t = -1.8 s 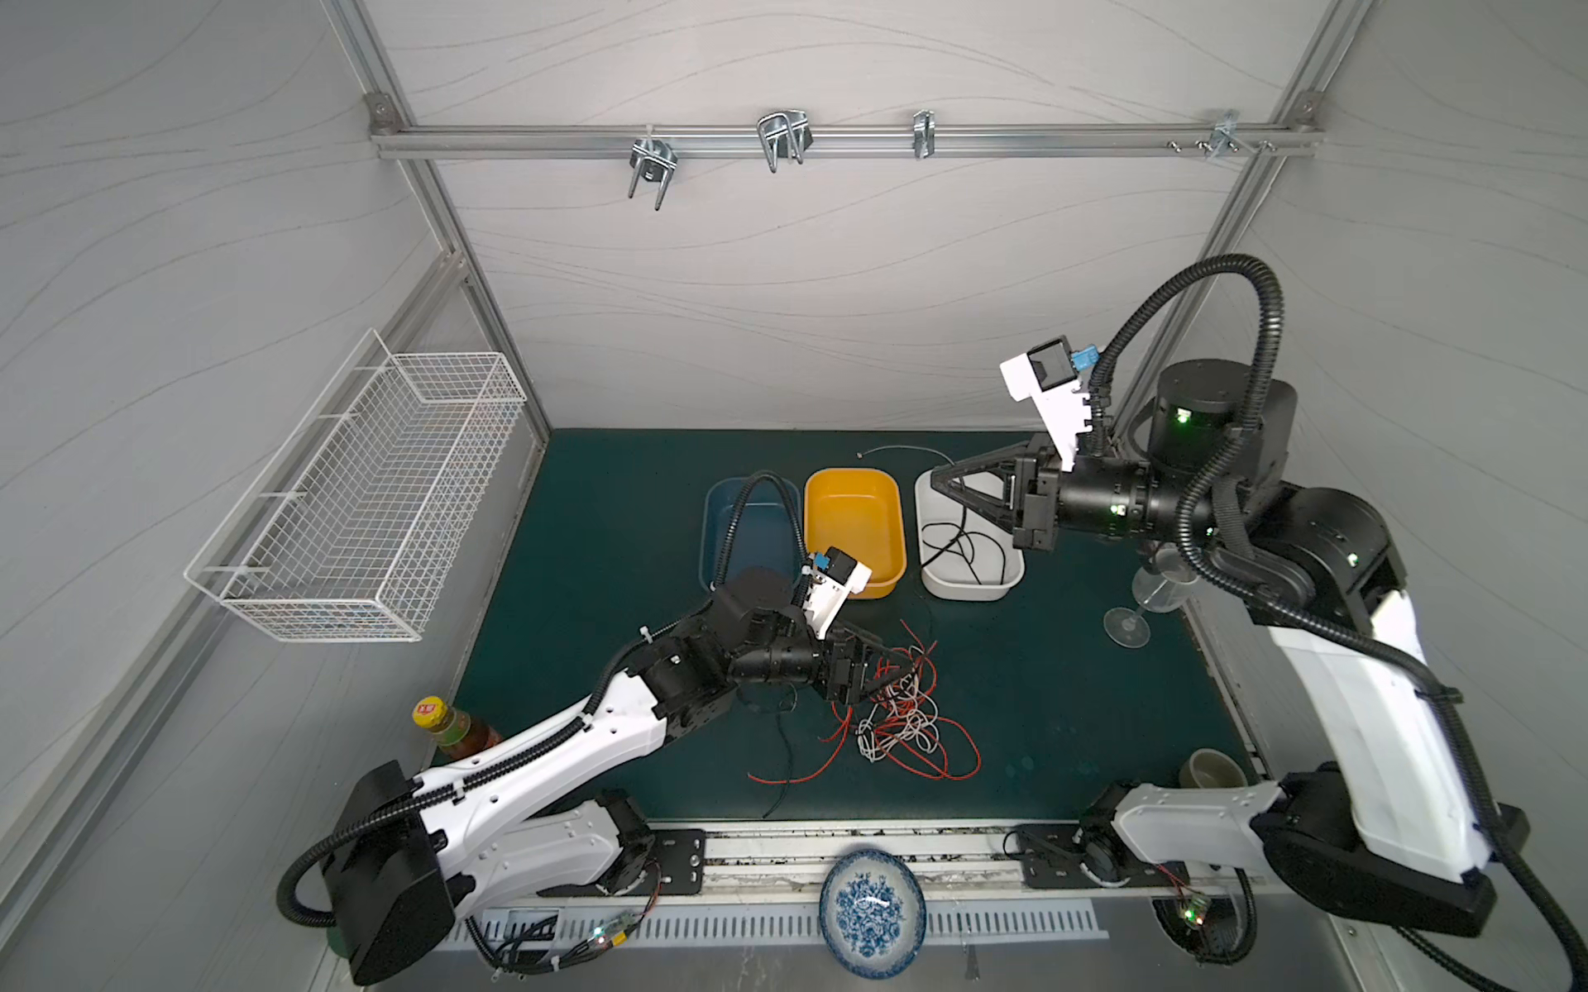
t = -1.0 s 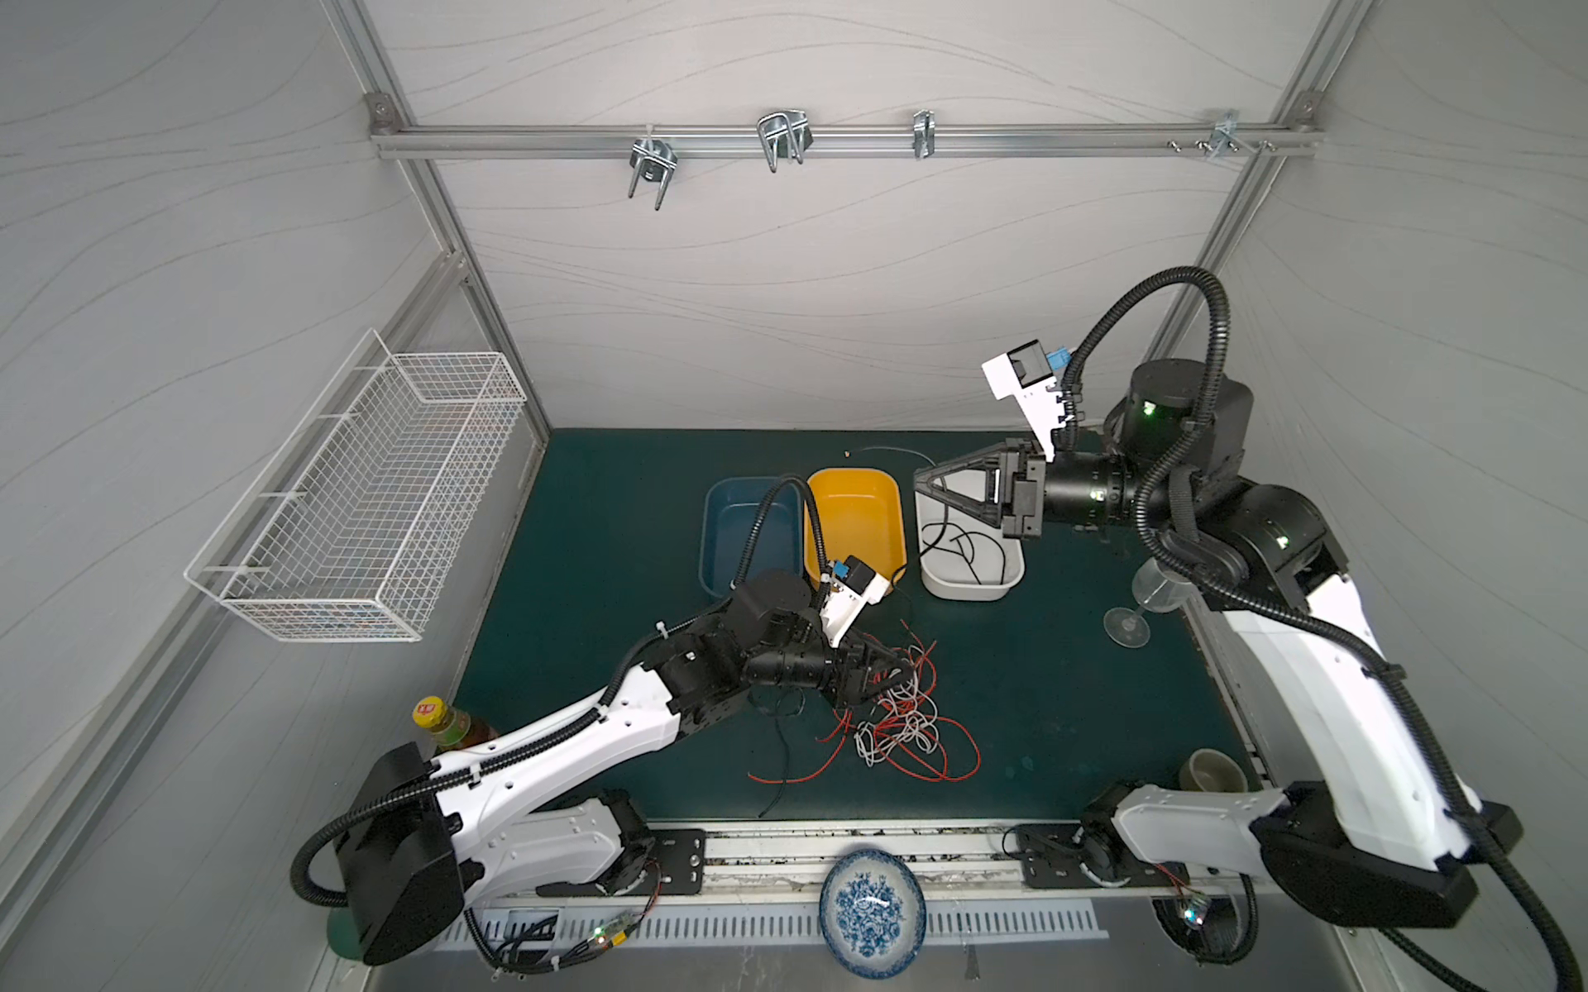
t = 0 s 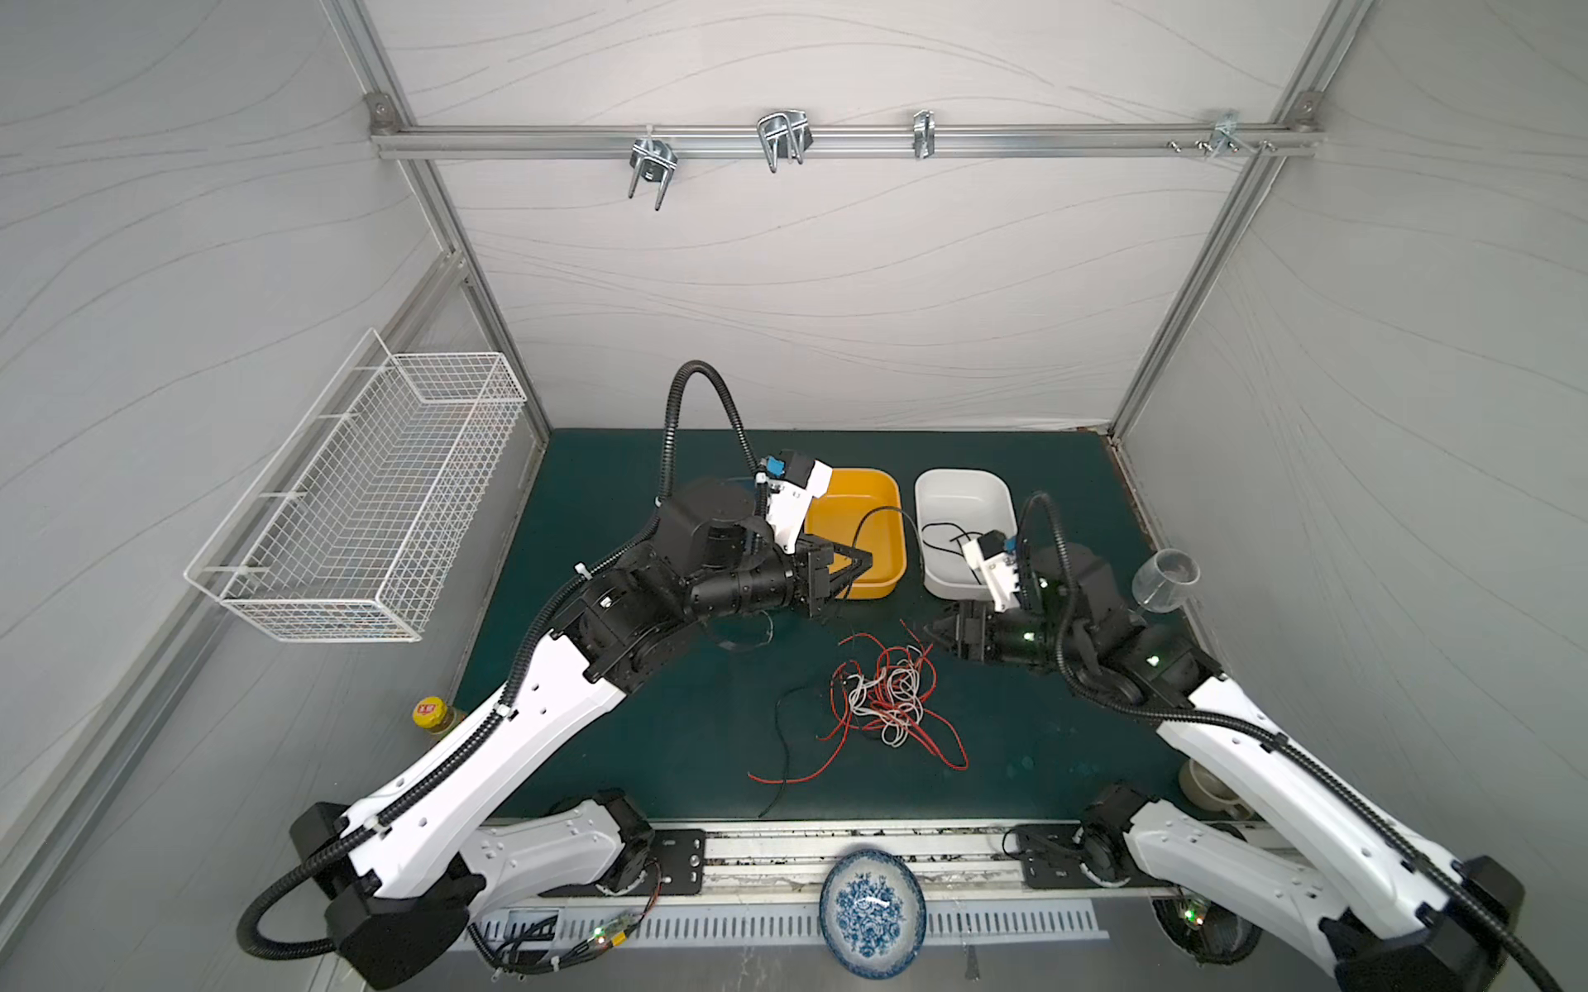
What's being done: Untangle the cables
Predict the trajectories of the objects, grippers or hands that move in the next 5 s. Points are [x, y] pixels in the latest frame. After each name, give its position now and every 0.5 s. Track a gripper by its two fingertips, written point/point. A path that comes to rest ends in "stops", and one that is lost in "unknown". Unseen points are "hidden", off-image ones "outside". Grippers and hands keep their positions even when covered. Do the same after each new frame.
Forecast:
black cable: [888, 538] [866, 528] [863, 528] [891, 484] [930, 470] [959, 466] [966, 500] [968, 520] [972, 526] [984, 535] [993, 540]
left gripper: [873, 556]/[873, 563] [849, 528]/[849, 536] [844, 521]/[844, 528] [868, 464]/[868, 471] [932, 439]/[932, 446] [977, 435]/[977, 442] [971, 473]/[971, 480] [948, 508]/[947, 515] [950, 524]/[947, 532] [969, 538]/[957, 551] [982, 527]/[963, 543]
right gripper: [913, 620]/[921, 640] [866, 692]/[871, 719] [849, 687]/[856, 714] [943, 650]/[950, 697] [997, 645]/[1006, 691] [1036, 641]/[1048, 685] [1038, 645]/[1051, 685] [1023, 646]/[1037, 686] [1007, 640]/[1024, 682] [986, 639]/[1003, 678] [982, 638]/[999, 677]

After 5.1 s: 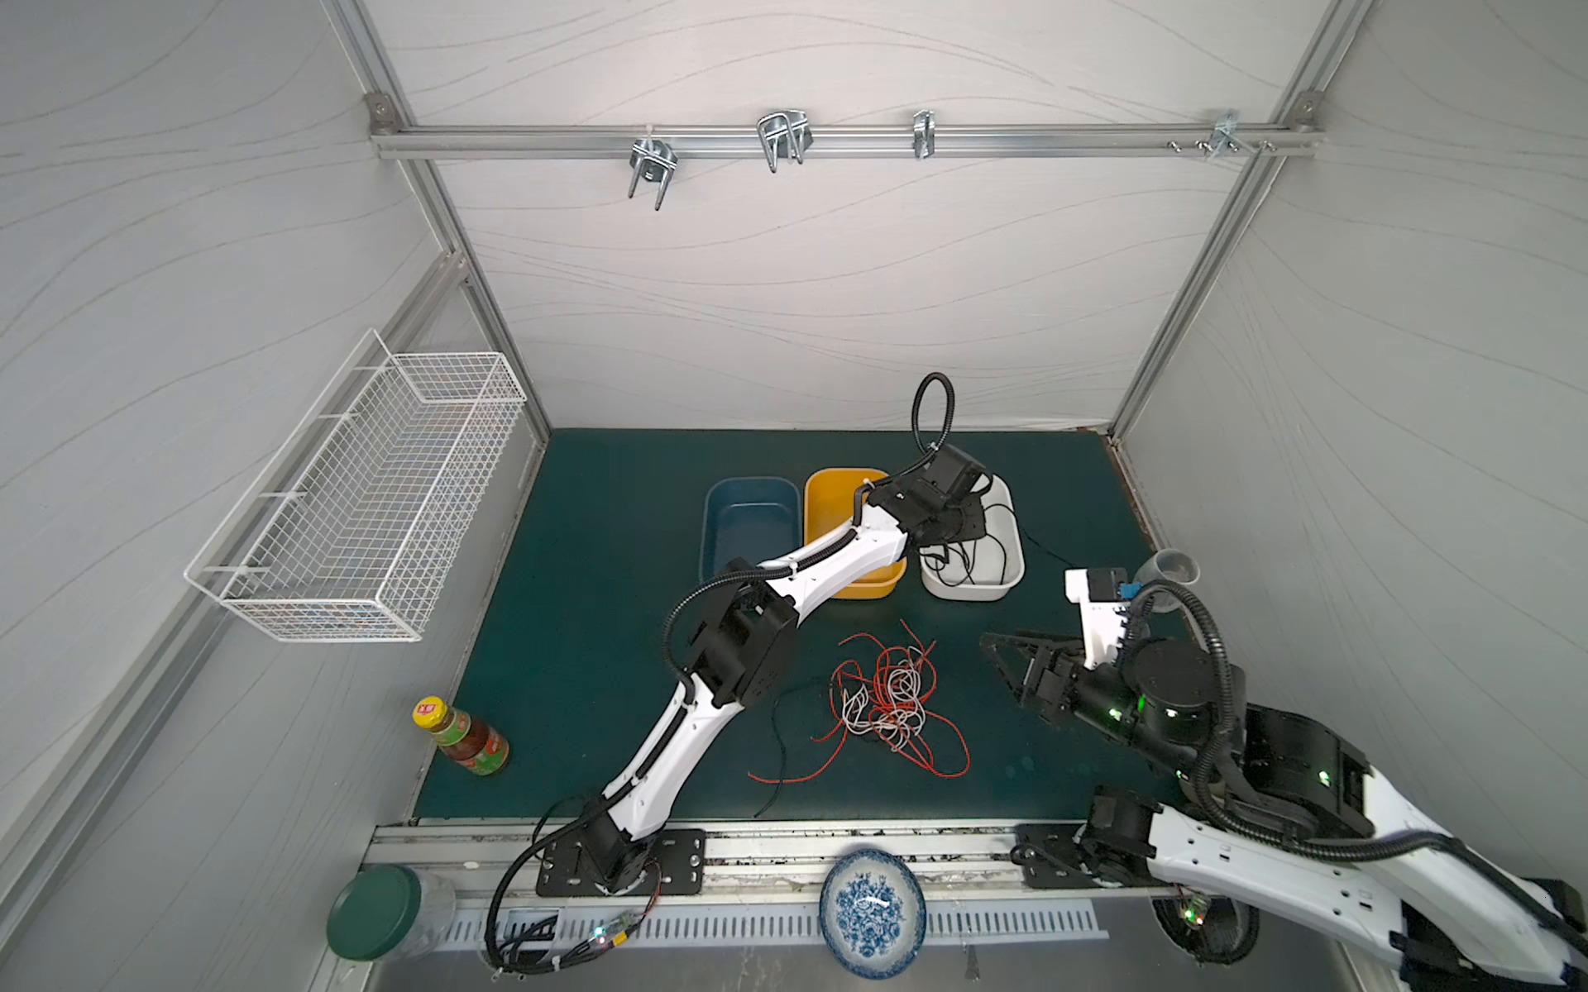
black cable: [995, 541] [997, 548] [997, 548] [996, 548] [992, 548] [987, 545] [983, 543] [980, 542] [973, 539] stops
left gripper: [985, 521]/[965, 538] [929, 498]/[915, 520] [862, 491]/[858, 521] [814, 547]/[811, 586] [779, 602]/[777, 647] [776, 598]/[774, 645] stops
right gripper: [983, 637]/[1000, 677] [1004, 617]/[1020, 658] [1016, 572]/[1029, 604] [1033, 523]/[1045, 554] [1025, 503]/[1037, 533] [1027, 501]/[1034, 523] [1017, 506]/[1022, 516] [1010, 499]/[1012, 507] [985, 494]/[988, 501] [943, 514]/[946, 522] [945, 530]/[948, 537]

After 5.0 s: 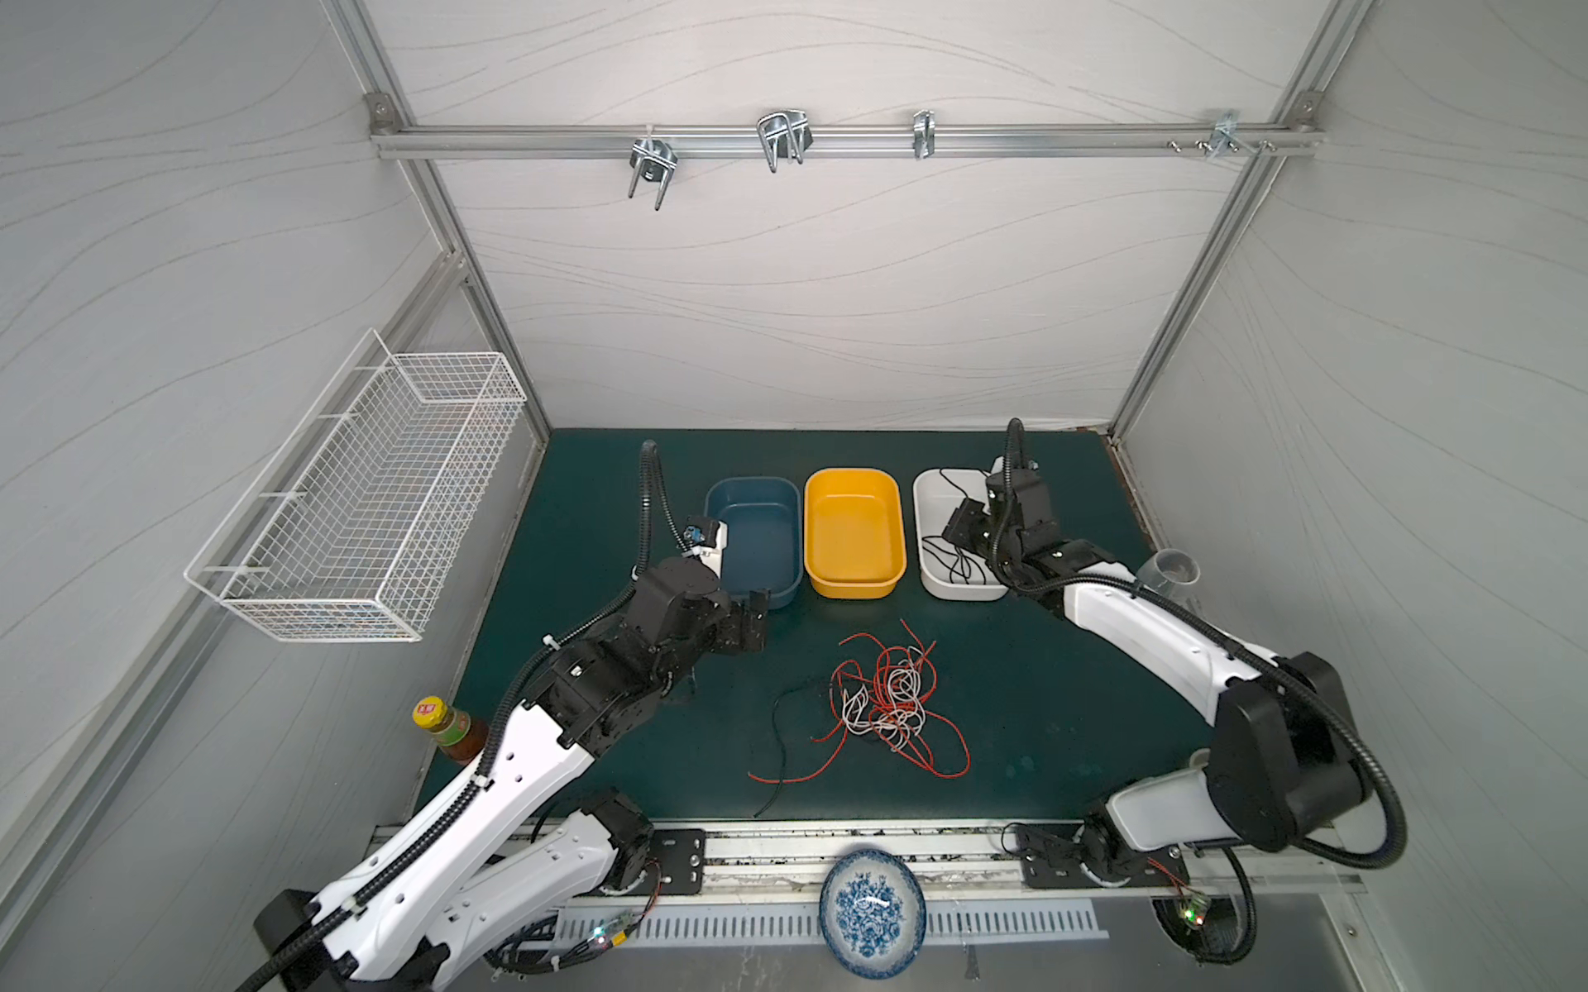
red cable: [901, 697] [901, 697] [901, 697] [901, 697] [901, 697] [901, 697] [901, 697] [891, 679] [861, 635] stops
red cable: [886, 689] [886, 689] [886, 689] [886, 689] [886, 689] [886, 689] [886, 689] [878, 678] [858, 645] stops
red cable: [836, 727] [836, 727] [836, 727] [836, 727] [836, 727] [836, 727] [836, 727] [832, 713] [821, 674] [827, 667] [837, 667]
white cable: [883, 702] [883, 702] [883, 702] [883, 702] [883, 702] [883, 702] [883, 704] [879, 692] [862, 662] [862, 637] [869, 638]
left gripper: [767, 598]/[764, 647] [767, 598]/[764, 647] [767, 598]/[764, 647] [769, 598]/[767, 647] [772, 598]/[769, 647] [772, 598]/[769, 647] [776, 600]/[771, 647] [777, 600]/[772, 647] [779, 602]/[774, 649] [803, 617]/[794, 668] [831, 624]/[817, 672]
right gripper: [945, 528]/[948, 536] [943, 556]/[945, 563] [948, 516]/[950, 526] [940, 508]/[943, 533] [945, 489]/[948, 516] [901, 613]/[906, 642] [894, 656]/[902, 684] [885, 639]/[891, 654] [867, 583]/[870, 593] [861, 545]/[862, 553] [873, 548]/[873, 556]

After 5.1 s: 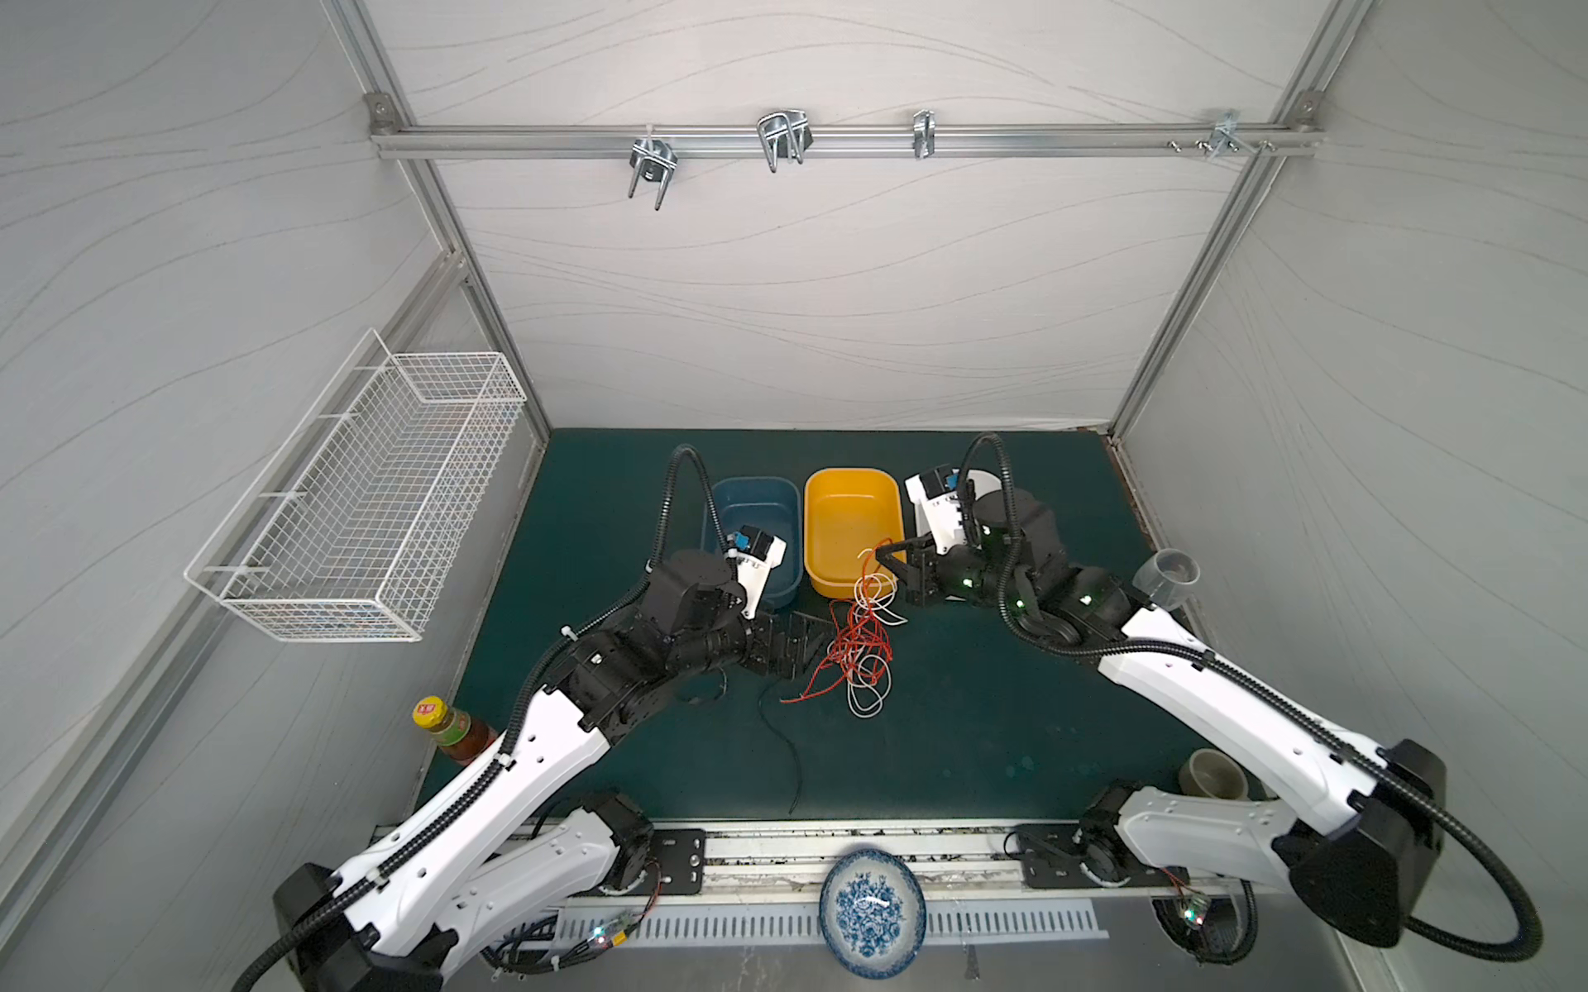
red cable: [861, 630] [865, 637] [863, 638] [862, 639] [853, 623] [845, 576] [824, 503] [797, 464] [791, 473] stops
red cable: [839, 667] [843, 680] [842, 686] [845, 709] [836, 718] [828, 707] stops
white cable: [871, 640] [868, 655] [866, 656] [863, 652] [853, 661] stops
left gripper: [836, 625]/[821, 672] [858, 601]/[851, 641] [864, 594]/[858, 624] [854, 595]/[852, 606] [836, 572]/[836, 581] [823, 523]/[823, 531] [798, 448]/[798, 455] [779, 409]/[779, 416] [777, 422]/[777, 430] [774, 432]/[774, 439] [773, 445]/[773, 453]
right gripper: [876, 551]/[876, 558] [867, 577]/[867, 584] [861, 584]/[863, 592] [860, 595]/[862, 603] [872, 621]/[875, 629] [881, 640]/[883, 650] [873, 650]/[876, 660] [879, 648]/[883, 667] [898, 641]/[906, 673] [926, 648]/[939, 682] [957, 644]/[972, 681]

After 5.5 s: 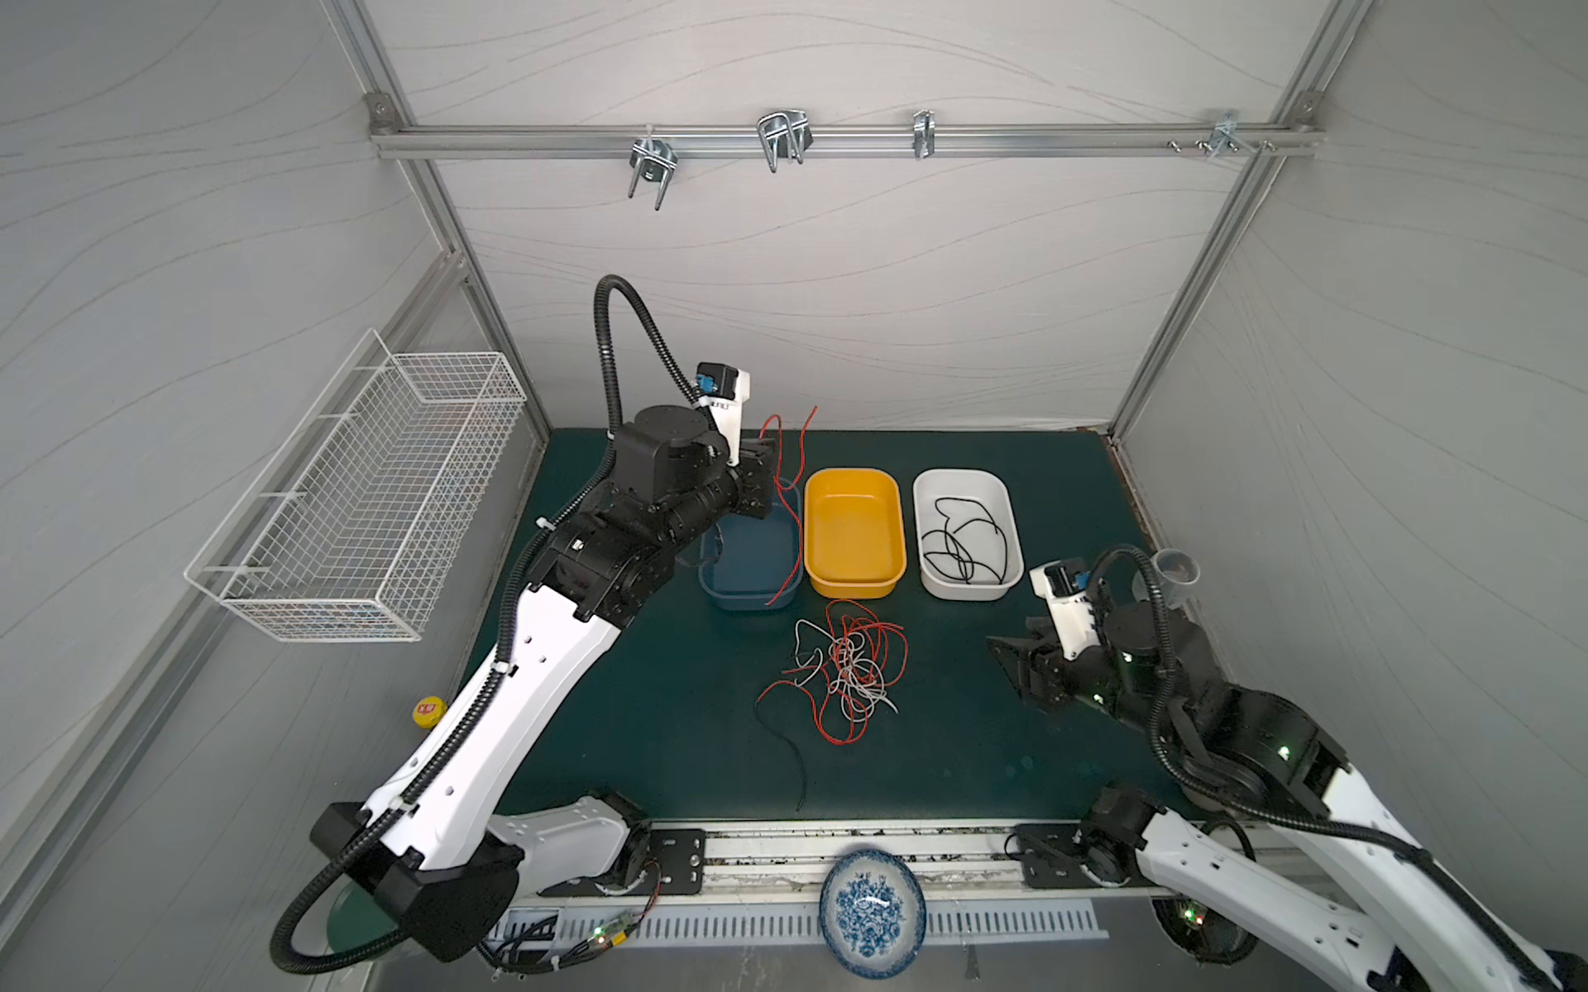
red cable: [784, 491] [782, 491] [785, 485] [792, 481] [816, 492] [841, 504] [857, 521] stops
left gripper: [772, 459]/[772, 466] [769, 459]/[769, 466] [772, 453]/[772, 460] [787, 449]/[787, 457] [811, 462]/[811, 471] [836, 476]/[836, 485] [853, 502]/[852, 512] [861, 528]/[857, 543] [865, 508]/[858, 536] [856, 469]/[851, 513] [787, 554]/[784, 604]
right gripper: [988, 640]/[1005, 680] [995, 645]/[1012, 684] [995, 645]/[1012, 684] [994, 645]/[1011, 685] [992, 647]/[1009, 686] [989, 649]/[1006, 686] [987, 650]/[1004, 687] [984, 650]/[1001, 688] [979, 651]/[996, 690] [970, 655]/[988, 692] [871, 651]/[885, 683]

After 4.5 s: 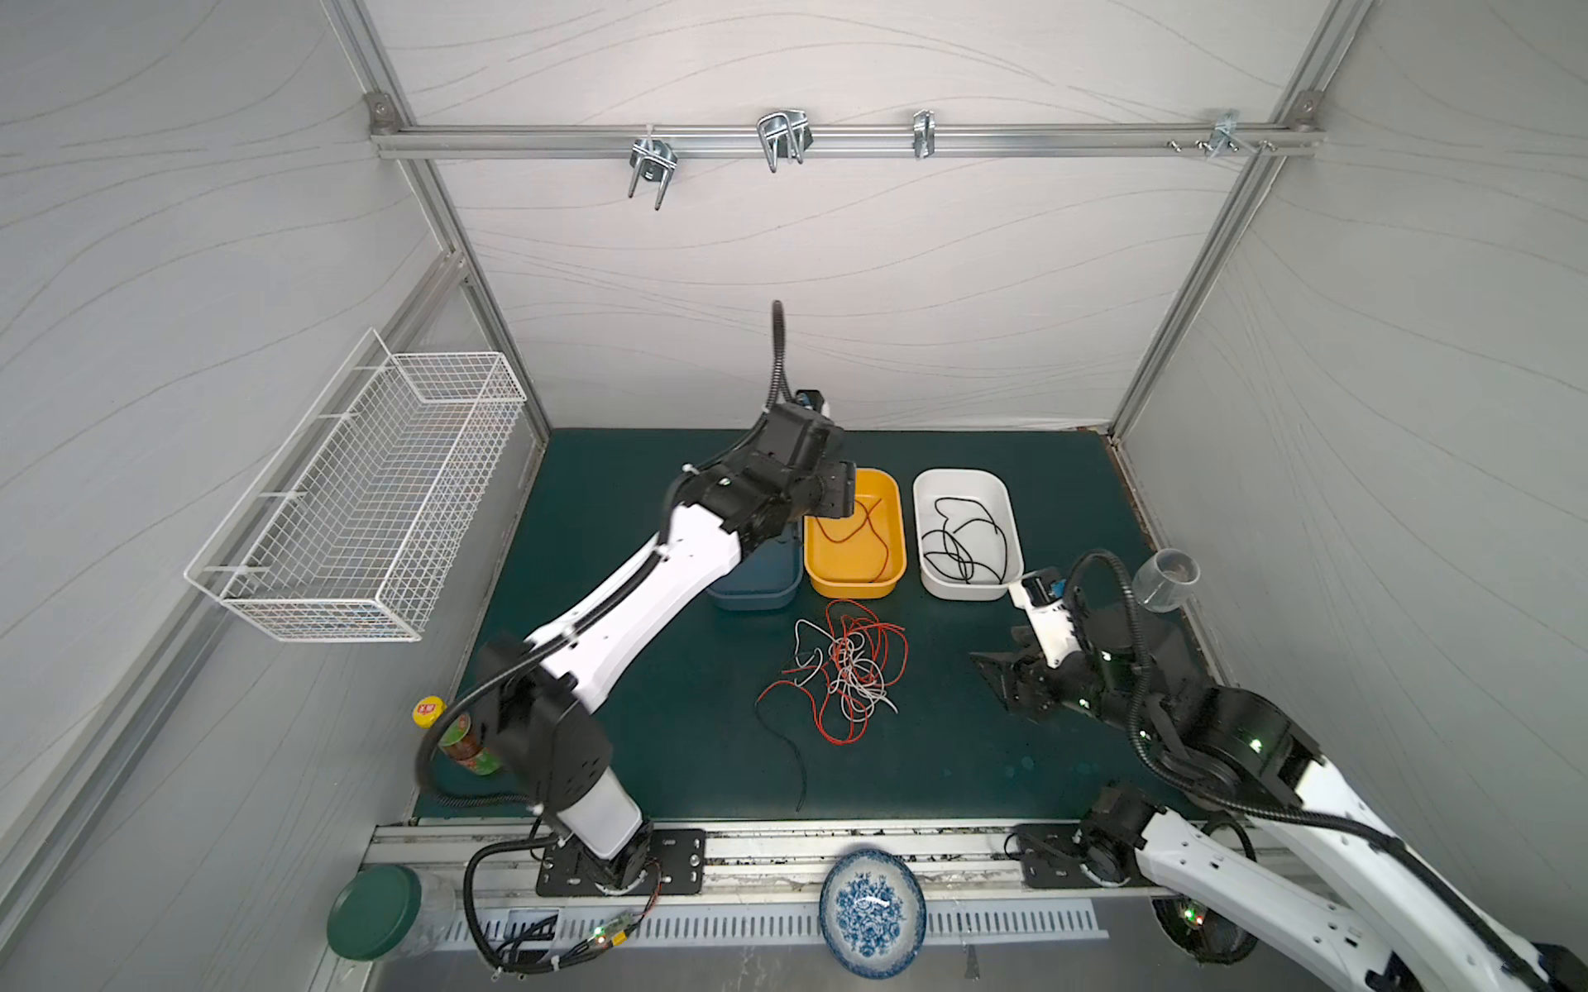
red cable: [868, 655] [865, 655] [863, 653] [856, 630] [857, 561] [860, 525] [858, 524] [856, 523] [852, 537] stops
left gripper: [856, 469]/[851, 513] [787, 554]/[784, 604] [761, 586]/[758, 638] [765, 587]/[762, 640] [767, 588]/[764, 642] [760, 592]/[758, 646] [750, 600]/[748, 653] [739, 608]/[737, 660] stops
right gripper: [970, 655]/[988, 692] [871, 651]/[885, 683] [840, 641]/[848, 659] [848, 596]/[851, 605] [862, 535]/[864, 542] [868, 507]/[871, 514] [863, 500]/[866, 508] [858, 494]/[861, 501] [848, 514]/[852, 523] [842, 515]/[847, 530] [839, 503]/[844, 526]

